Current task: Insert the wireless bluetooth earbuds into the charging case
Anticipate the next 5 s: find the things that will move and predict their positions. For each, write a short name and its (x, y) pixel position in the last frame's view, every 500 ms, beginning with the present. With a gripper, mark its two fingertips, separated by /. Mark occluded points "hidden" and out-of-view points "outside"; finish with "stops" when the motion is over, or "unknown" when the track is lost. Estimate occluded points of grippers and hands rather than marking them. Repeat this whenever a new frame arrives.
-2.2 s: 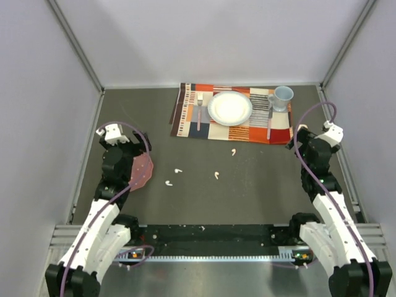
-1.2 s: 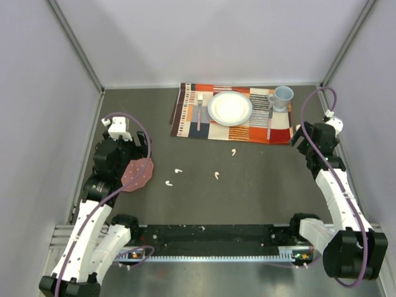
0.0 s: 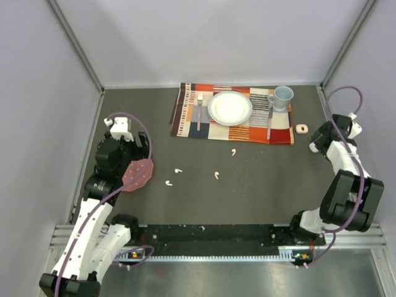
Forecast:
white charging case: (316, 147) (316, 147) (315, 147) (314, 147) (313, 148) (312, 148) (308, 147) (284, 142) (262, 151) (253, 151) (252, 150)
robot's left gripper: (130, 140)/(150, 141) (131, 141)/(151, 141) (131, 141)/(151, 141) (131, 141)/(151, 141) (130, 141)/(151, 141) (130, 141)/(152, 142) (133, 144)/(155, 145) (137, 140)/(157, 141) (176, 154)/(192, 159) (209, 159)/(229, 169) (227, 148)/(246, 157)
robot's right gripper: (314, 142)/(327, 156) (316, 139)/(326, 153) (317, 138)/(325, 149) (316, 141)/(322, 149) (313, 143)/(319, 151) (312, 143)/(319, 151) (308, 144)/(313, 150) (284, 137)/(288, 142) (261, 144)/(264, 150) (254, 142)/(256, 149) (253, 142)/(253, 149)

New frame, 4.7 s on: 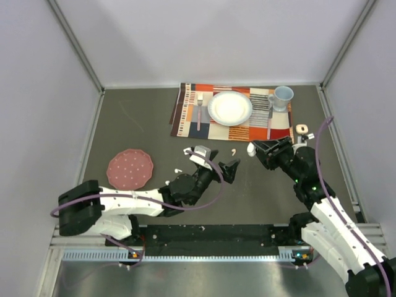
white charging case: (252, 150) (251, 150) (252, 149) (252, 148) (251, 148) (250, 147) (246, 144) (245, 148) stops
robot's left gripper: (218, 151)/(238, 159) (232, 149)/(251, 158) (239, 151)/(256, 159) (243, 147)/(258, 153) (249, 148)/(255, 151) (250, 149)/(254, 151) (242, 144)/(246, 146) (245, 151)/(249, 155) (245, 151)/(249, 154) (244, 151)/(248, 154) (239, 146)/(251, 154)
robot's right gripper: (253, 142)/(254, 149) (253, 142)/(253, 149) (254, 141)/(254, 148) (253, 142)/(253, 148) (253, 142)/(253, 148) (253, 142)/(253, 148) (248, 140)/(252, 147) (245, 143)/(250, 150) (246, 144)/(250, 150) (245, 145)/(248, 151) (246, 146)/(247, 152)

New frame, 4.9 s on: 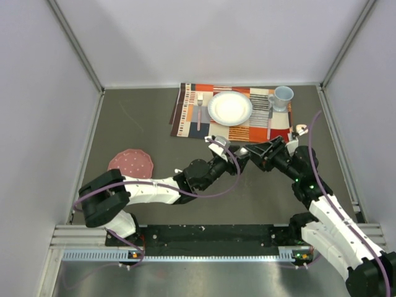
robot's left gripper: (240, 147)/(251, 154) (239, 144)/(250, 152) (241, 147)/(250, 154) (242, 148)/(250, 155) (241, 150)/(249, 157) (242, 147)/(250, 154) (245, 144)/(253, 151) (247, 144)/(253, 149) (247, 144)/(253, 149) (247, 146)/(252, 150) (246, 147)/(251, 151)

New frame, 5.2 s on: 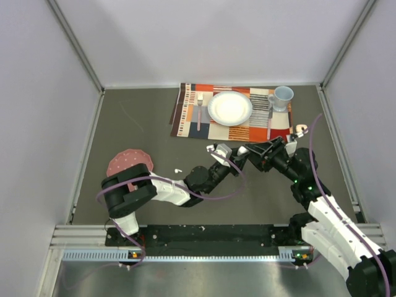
white charging case: (243, 151) (232, 144) (217, 154) (219, 167) (216, 166) (212, 164) (208, 162) (189, 157) (173, 157) (159, 155) (146, 149)
robot's left gripper: (246, 148)/(250, 151) (235, 143)/(239, 147) (223, 158)/(224, 163) (224, 167)/(225, 173) (223, 166)/(224, 172) (221, 168)/(222, 174) (216, 167)/(218, 172) (195, 158)/(198, 162) (182, 161)/(186, 165) (164, 157)/(169, 159) (151, 151)/(156, 152)
robot's right gripper: (245, 145)/(245, 152) (245, 139)/(250, 148) (236, 151)/(245, 143) (227, 169)/(235, 155) (222, 171)/(230, 157) (220, 165)/(229, 153) (218, 156)/(228, 145) (233, 137)/(248, 138) (217, 152)/(232, 152) (199, 158)/(207, 152) (183, 164)/(188, 156)

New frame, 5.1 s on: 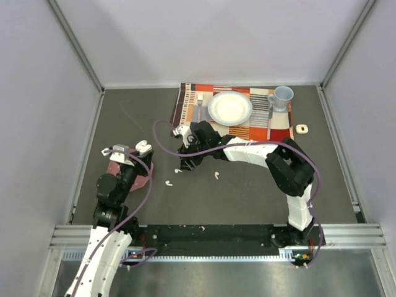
white charging case: (144, 148) (134, 146) (134, 146) (133, 146) (133, 146) (132, 146) (132, 146) (132, 146) (133, 146) (133, 146) (141, 147)
robot's left gripper: (147, 149)/(152, 150) (138, 146)/(143, 147) (137, 146)/(142, 147) (137, 146)/(142, 147) (137, 147)/(142, 147) (138, 147)/(142, 147) (137, 147)/(142, 147) (138, 147)/(142, 147) (138, 147)/(142, 147) (138, 147)/(143, 147) (143, 148)/(148, 149)
robot's right gripper: (180, 169)/(185, 160) (175, 169)/(179, 161) (174, 174)/(177, 167) (175, 173)/(177, 168) (174, 172)/(176, 168) (174, 172)/(176, 168) (174, 172)/(176, 167) (175, 172)/(176, 167) (175, 171)/(177, 167) (176, 169)/(177, 168) (186, 160)/(187, 159)

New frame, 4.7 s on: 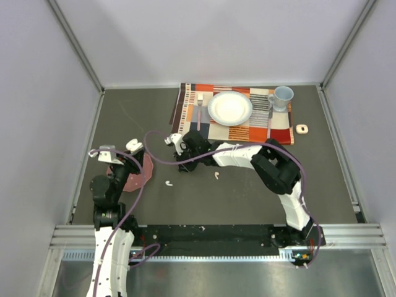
white charging case: (134, 147) (145, 147) (161, 148) (173, 151) (185, 153) (192, 155) stops
robot's left gripper: (139, 147)/(143, 148) (150, 148)/(154, 149) (167, 151)/(169, 154) (193, 160)/(195, 164) (198, 157)/(199, 162) stops
robot's right gripper: (180, 169)/(181, 168) (191, 151)/(192, 150) (210, 140)/(212, 139) (213, 137)/(215, 136) (203, 147)/(205, 145) (199, 148)/(200, 146) (196, 149)/(198, 147) (195, 149)/(197, 148) stops

